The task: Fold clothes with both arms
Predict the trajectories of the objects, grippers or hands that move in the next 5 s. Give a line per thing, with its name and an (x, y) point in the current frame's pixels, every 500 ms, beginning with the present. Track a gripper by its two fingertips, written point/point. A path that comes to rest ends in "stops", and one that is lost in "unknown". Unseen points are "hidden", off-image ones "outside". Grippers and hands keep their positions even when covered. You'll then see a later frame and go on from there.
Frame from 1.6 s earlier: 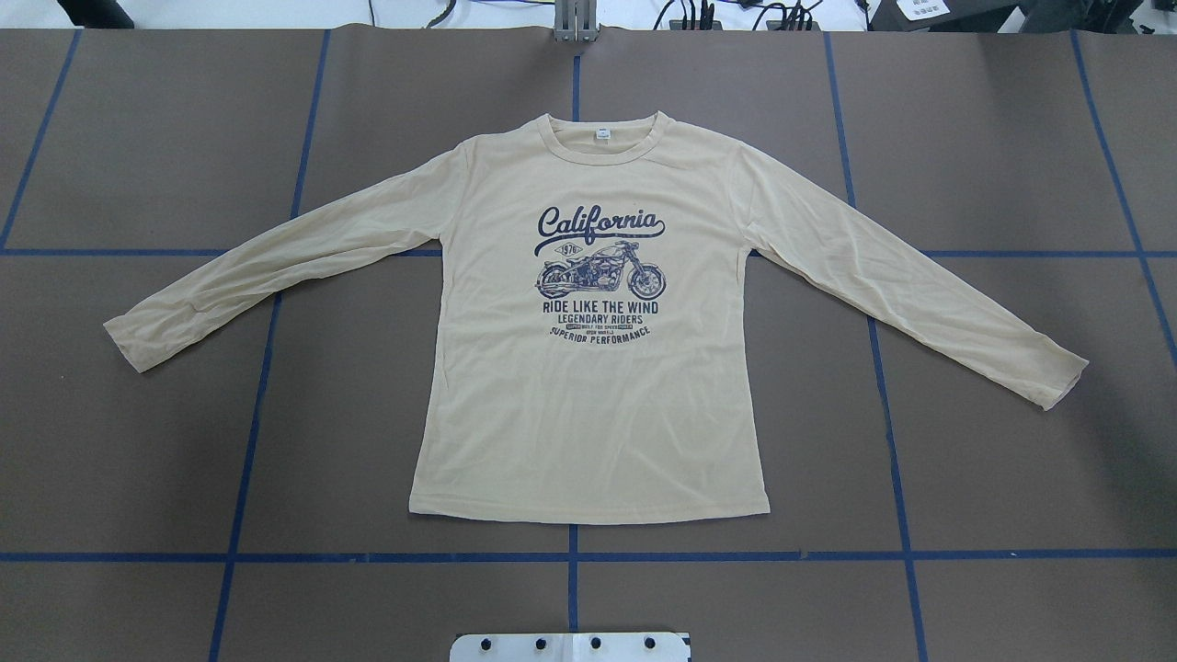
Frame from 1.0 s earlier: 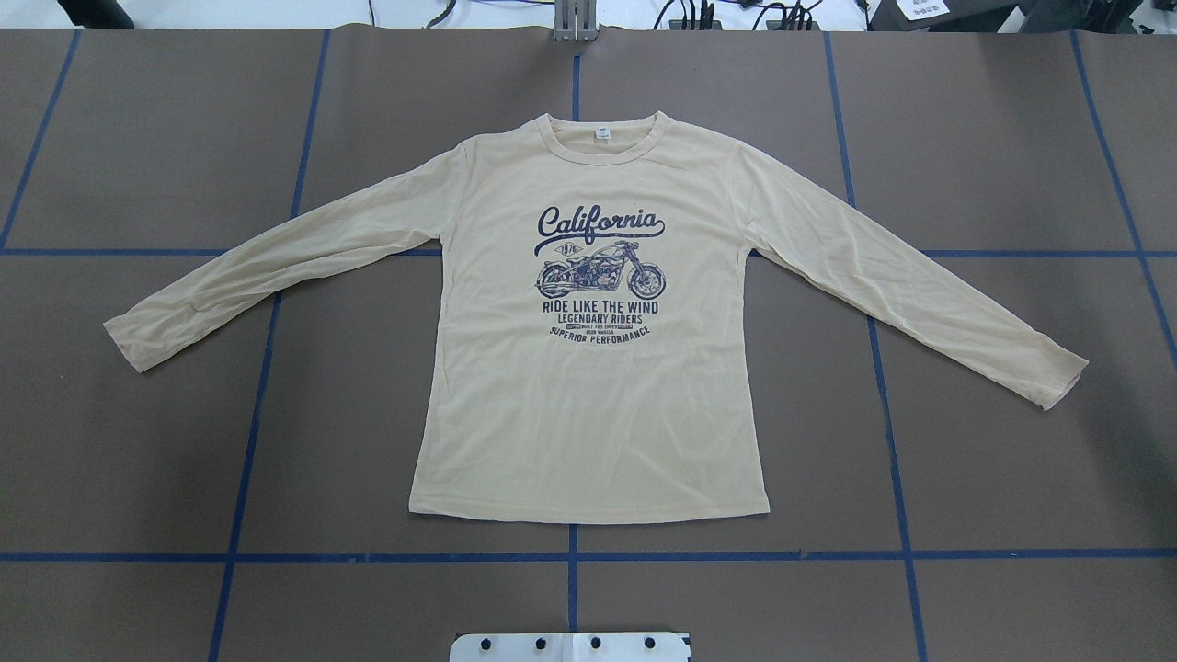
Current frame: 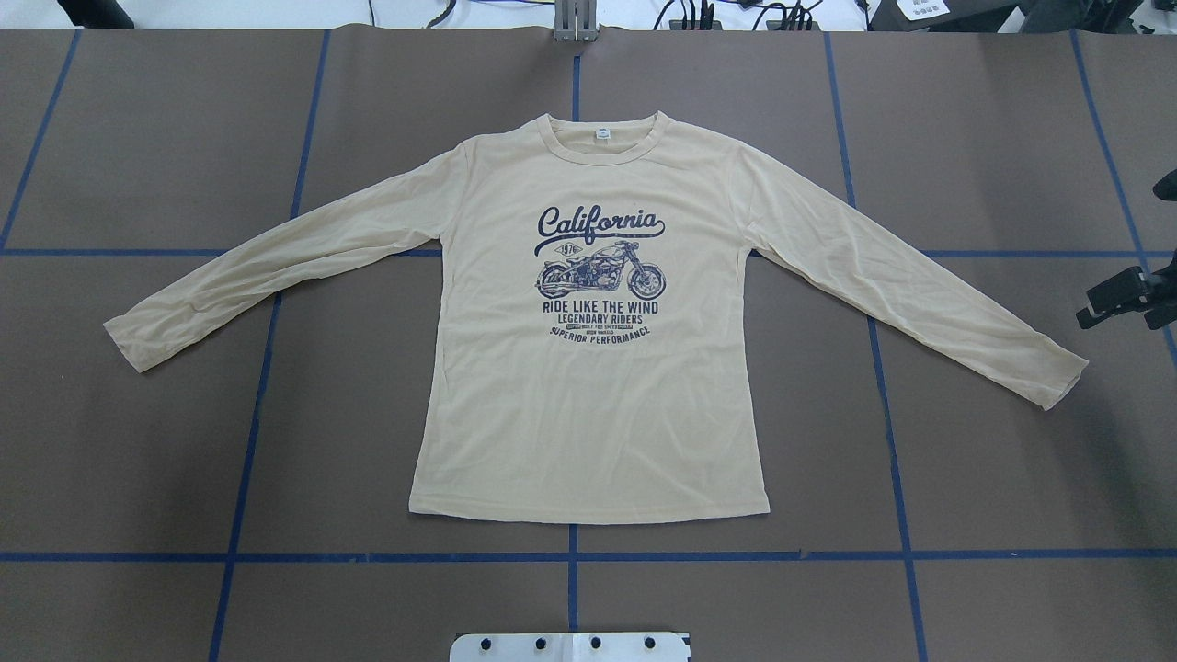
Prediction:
cream long-sleeve shirt: (594, 311) (594, 311) (594, 311) (592, 309) (575, 305) (558, 302) (550, 304) stops
robot's left gripper: outside outside outside outside outside outside outside outside outside outside/(24, 310) (47, 313)/(84, 325)
robot's right gripper: (1083, 322)/(1146, 322) (1062, 363)/(1120, 361) (1061, 370)/(1093, 369) (1049, 339)/(1049, 339) (841, 205)/(842, 205) (594, 151)/(594, 152) (467, 157)/(468, 157) (411, 134)/(440, 151) (420, 127)/(483, 174) (614, 185)/(678, 224) (705, 206)/(768, 241)

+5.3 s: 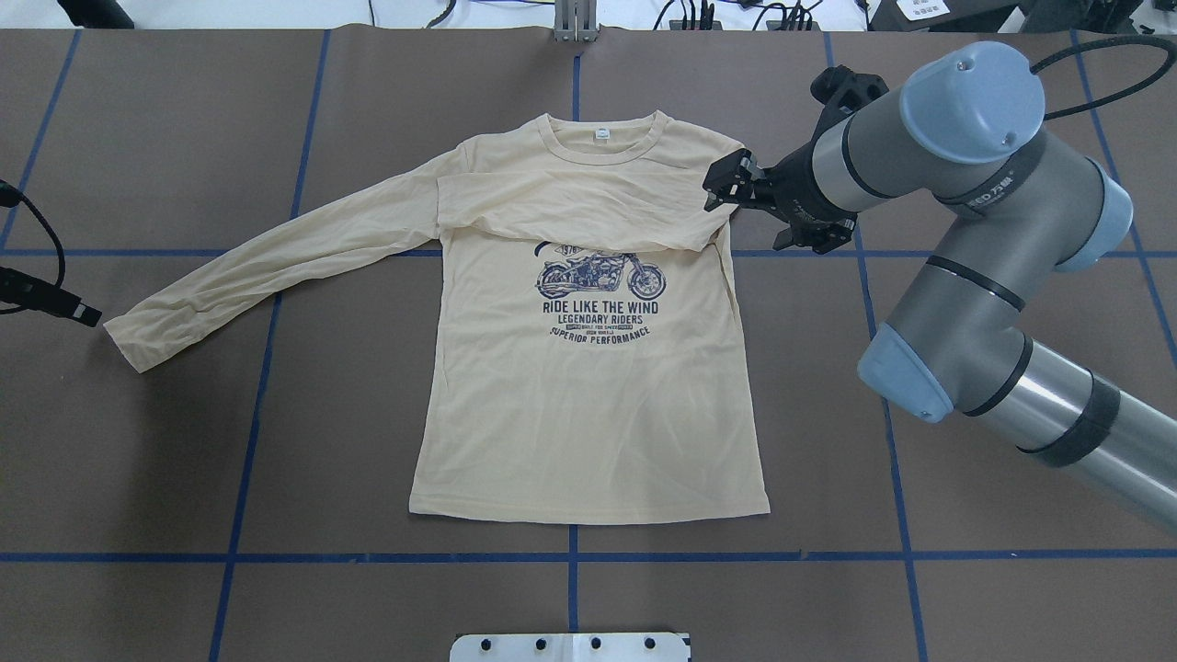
cream long-sleeve shirt: (548, 305) (548, 305) (548, 305) (548, 305) (550, 305) (558, 306) (575, 309) (588, 313) stops
robot's left gripper: (65, 310)/(97, 320) (86, 319)/(113, 328) (98, 323)/(121, 331) (108, 327)/(115, 329) (136, 306)/(136, 306) (243, 219)/(243, 219) (451, 185)/(451, 185) (639, 173)/(639, 173) (710, 195)/(711, 195) (724, 203)/(742, 193) (682, 200)/(742, 162)
robot's right gripper: (710, 206)/(773, 241) (714, 209)/(776, 244) (711, 215)/(774, 249) (710, 218)/(772, 252) (723, 223)/(785, 256) (796, 235)/(860, 258) (894, 256)/(960, 267) (937, 266)/(1003, 272) (948, 266)/(1010, 272) (943, 263)/(1004, 271) (852, 292)/(908, 319)

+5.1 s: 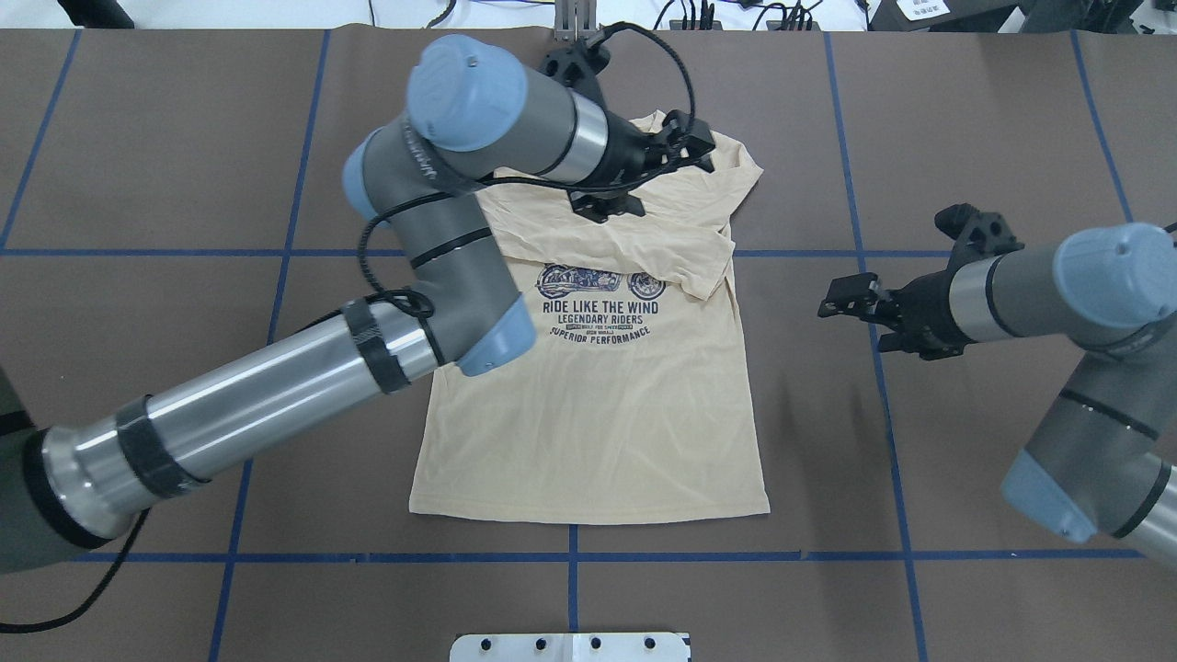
robot's left gripper: (642, 206)/(704, 168) (522, 209)/(579, 183) (515, 208)/(571, 183) (512, 210)/(569, 185) (510, 212)/(566, 187) (498, 219)/(554, 194) (437, 333)/(494, 312) (398, 452)/(454, 431) (405, 504)/(453, 481) (405, 515)/(448, 494) (411, 515)/(443, 500)
robot's right gripper: (822, 311)/(877, 343) (741, 421)/(796, 461) (734, 476)/(782, 517) (736, 487)/(780, 523) (744, 496)/(767, 516) (764, 509)/(765, 509) stops

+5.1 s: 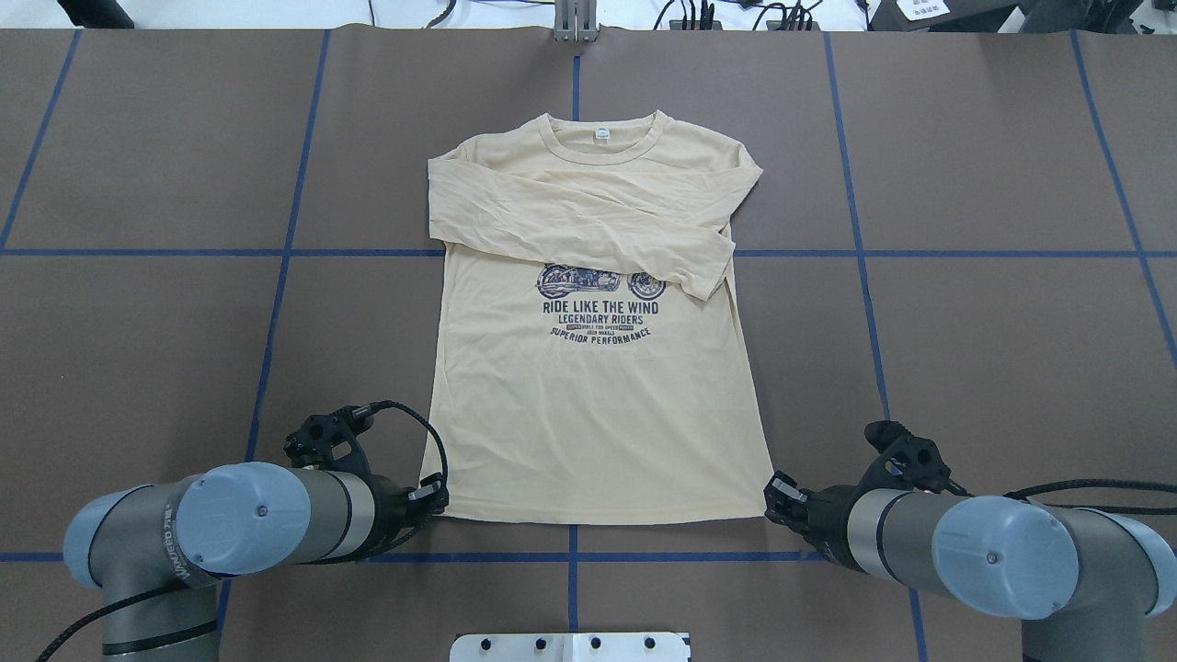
cream long-sleeve shirt: (590, 316) (590, 316) (592, 345) (592, 386) (592, 379) (592, 336) (591, 304) (589, 298) (587, 293) stops
robot's left gripper: (414, 515)/(441, 502) (430, 510)/(430, 509) (423, 537)/(423, 537) (434, 619)/(434, 619) (435, 607)/(435, 606) (437, 418)/(437, 418) (406, 286)/(406, 286) (419, 244)/(419, 244) (426, 220)/(426, 220) (429, 210)/(429, 210) (422, 209)/(429, 206)
robot's right gripper: (771, 510)/(772, 511) (772, 510)/(772, 511) (783, 516)/(784, 516) (804, 562)/(805, 563) (814, 542)/(815, 543) (782, 363)/(783, 364) (768, 241)/(769, 242) (739, 196)/(740, 197) (731, 194)/(732, 195) (727, 191)/(728, 192) (713, 180)/(735, 191)

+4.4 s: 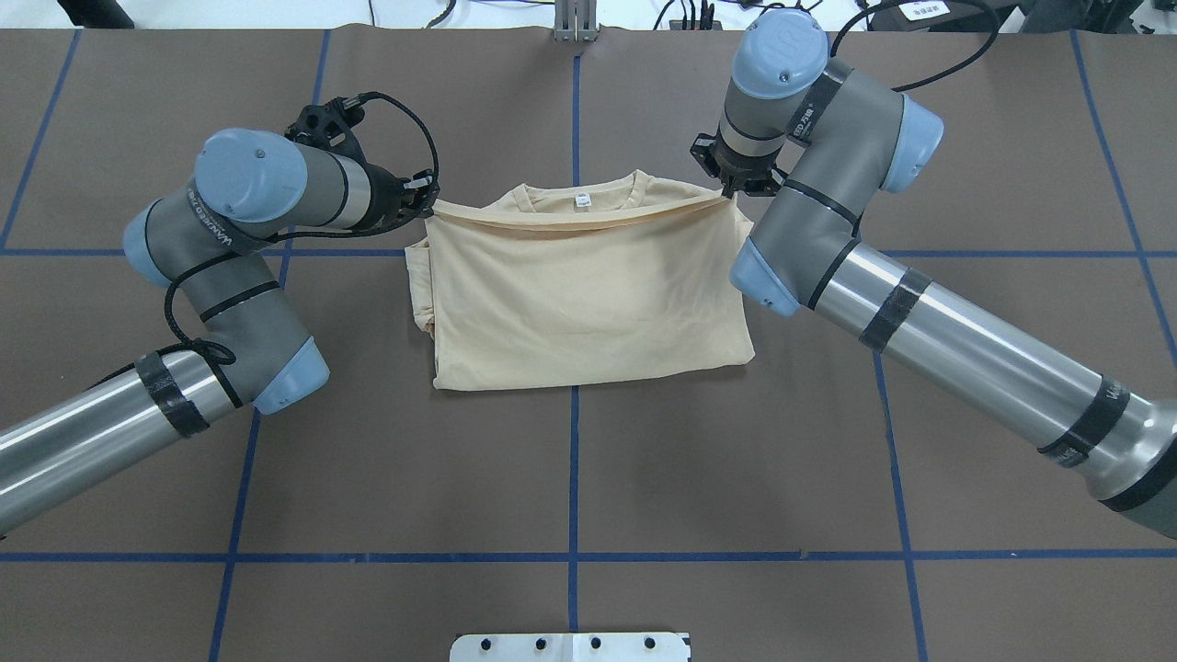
cream long-sleeve shirt: (585, 289) (584, 288) (583, 287) (583, 287) (583, 287) (583, 287) (583, 287) (583, 287) (600, 308) (648, 378) (671, 412)
robot's left gripper: (428, 210)/(429, 210) (425, 211)/(428, 210) (401, 182)/(419, 173) (378, 173)/(398, 163) (364, 166)/(384, 156) (360, 167)/(380, 157) (360, 168)/(379, 158) (361, 170)/(380, 160) (366, 167)/(386, 157) (382, 179)/(403, 166) (410, 237)/(433, 221)
robot's right gripper: (729, 192)/(729, 193) (717, 183)/(732, 190) (704, 178)/(745, 201) (721, 279)/(761, 315) (719, 325)/(752, 363) (724, 341)/(755, 376) (727, 351)/(753, 380) (736, 363)/(736, 363) (747, 394)/(748, 394) (769, 535)/(770, 535) (786, 583)/(794, 591)

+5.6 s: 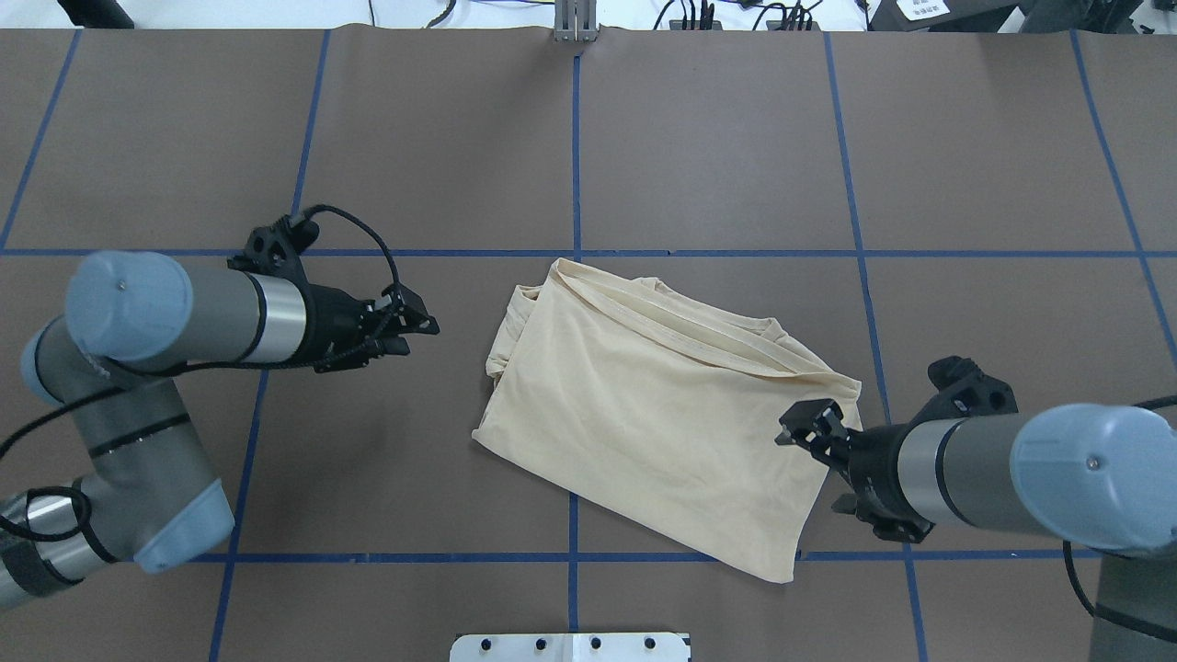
cream long-sleeve shirt: (671, 412) (671, 412) (671, 412) (671, 412) (671, 412) (632, 387) (570, 333) (560, 322) stops
robot's left gripper: (409, 342)/(437, 323) (457, 414)/(485, 396) (468, 432)/(497, 415) (473, 431)/(495, 418) (480, 409)/(480, 409) (447, 301)/(448, 301) (470, 169)/(470, 168) (467, 140)/(490, 130) (457, 137)/(484, 125) stops
robot's right gripper: (782, 445)/(831, 501) (771, 347)/(825, 402) (767, 337)/(822, 388) (767, 337)/(821, 387) (767, 339)/(822, 388) (767, 340)/(821, 389) (745, 332)/(798, 381) (691, 319)/(743, 368) (635, 344)/(680, 398) (622, 376)/(668, 429) (622, 398)/(666, 446)

